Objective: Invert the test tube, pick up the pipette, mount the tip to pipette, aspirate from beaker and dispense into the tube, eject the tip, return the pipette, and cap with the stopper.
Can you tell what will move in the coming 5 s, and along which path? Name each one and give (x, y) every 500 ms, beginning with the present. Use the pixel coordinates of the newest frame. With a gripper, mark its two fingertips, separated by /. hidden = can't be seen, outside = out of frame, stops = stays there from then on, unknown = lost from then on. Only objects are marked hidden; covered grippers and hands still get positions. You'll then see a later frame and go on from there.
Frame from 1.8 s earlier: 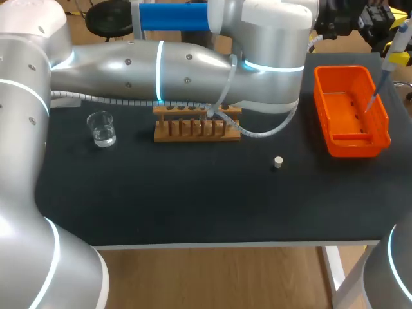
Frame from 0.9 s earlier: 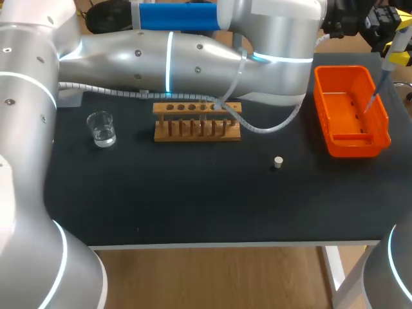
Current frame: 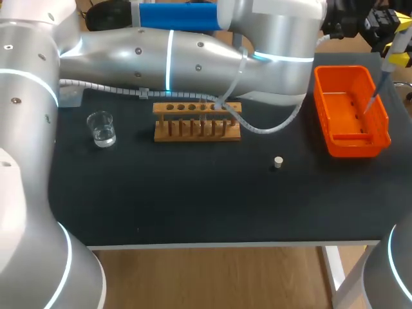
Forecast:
clear pipette tip: (370, 106) (370, 107) (345, 138) (364, 141) (360, 140) stops
robot's left gripper: outside (410, 24)/(410, 24) (409, 29)/(409, 29) (410, 15)/(410, 15) outside/(411, 8) outside/(380, 21) (318, 17)/(332, 43) (269, 35)/(280, 61) (236, 44)/(246, 70) (222, 49)/(231, 74) (222, 52)/(231, 76)

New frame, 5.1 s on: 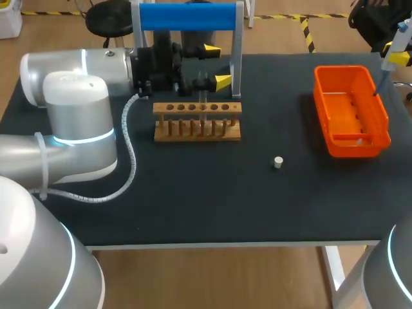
white and blue pipette: (395, 52) (395, 52) (395, 52) (394, 52) (351, 61) (314, 70) (285, 76) (259, 77) (241, 76) (231, 77) (227, 78)
robot's right gripper: (387, 56)/(383, 49) (387, 56)/(383, 49) (387, 56)/(383, 49) (385, 57)/(381, 51) (338, 71)/(334, 65) (303, 80)/(299, 74) (274, 85)/(270, 79) (249, 87)/(246, 80) (230, 84)/(227, 78) (219, 86)/(216, 80) (215, 86)/(213, 80)

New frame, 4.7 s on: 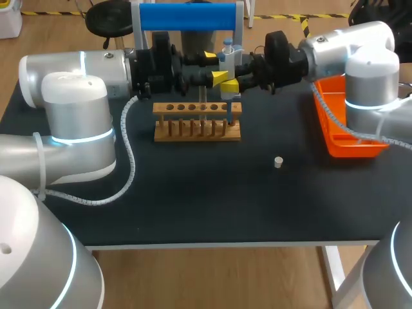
robot's right gripper: (218, 86)/(215, 80) (213, 87)/(211, 80) (211, 87)/(208, 81) (211, 87)/(208, 81) (214, 94)/(206, 76) (239, 91)/(228, 69) (256, 71)/(250, 51) (231, 49)/(229, 29) (222, 40)/(226, 21) (221, 39)/(228, 20) (213, 41)/(222, 21)

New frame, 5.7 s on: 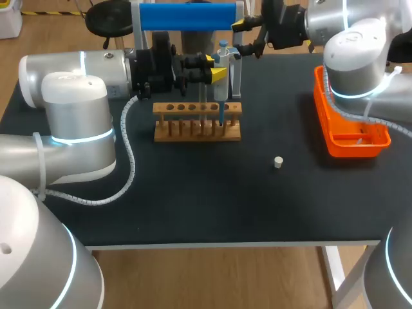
white and blue pipette: (221, 79) (221, 79) (221, 79) (221, 79) (221, 79) (221, 79) (221, 79) (221, 79) (220, 79) (199, 73) (165, 64)
robot's left gripper: (224, 63)/(226, 69) (224, 63)/(226, 69) (224, 63)/(226, 69) (224, 63)/(226, 69) (224, 63)/(226, 69) (224, 63)/(226, 69) (224, 63)/(226, 69) (224, 63)/(226, 69) (224, 63)/(226, 69) (197, 57)/(201, 63) (159, 48)/(164, 54)
robot's right gripper: (220, 51)/(229, 31) (221, 51)/(230, 31) (221, 51)/(230, 31) (221, 51)/(231, 31) (216, 48)/(227, 28) (215, 45)/(226, 25) (212, 43)/(224, 23) stops

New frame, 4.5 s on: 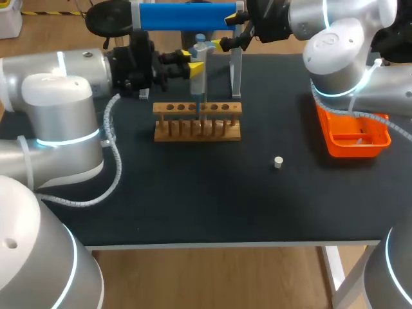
white and blue pipette: (199, 73) (165, 64) (151, 53) (151, 44) (153, 42) (152, 41) (147, 35) (148, 30) (150, 28) stops
robot's left gripper: (197, 57)/(201, 63) (159, 48)/(164, 54) (146, 36)/(152, 41) (149, 27)/(155, 31) (150, 27)/(156, 31) (150, 27)/(156, 31) (144, 17)/(150, 21) (144, 12)/(151, 15) (147, 10)/(154, 13) (148, 7)/(156, 9) (150, 7)/(157, 9)

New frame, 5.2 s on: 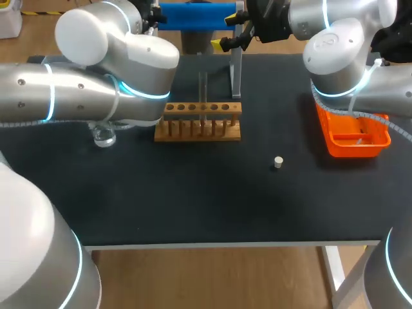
robot's left gripper: (149, 7)/(157, 8) (150, 10)/(158, 11) (150, 14)/(158, 15) (145, 13)/(164, 14) (139, 6)/(169, 10) (144, 9)/(170, 22) (152, 17)/(169, 39) (162, 32)/(171, 55) (169, 38)/(175, 61) (169, 38)/(175, 61) (175, 48)/(180, 72)

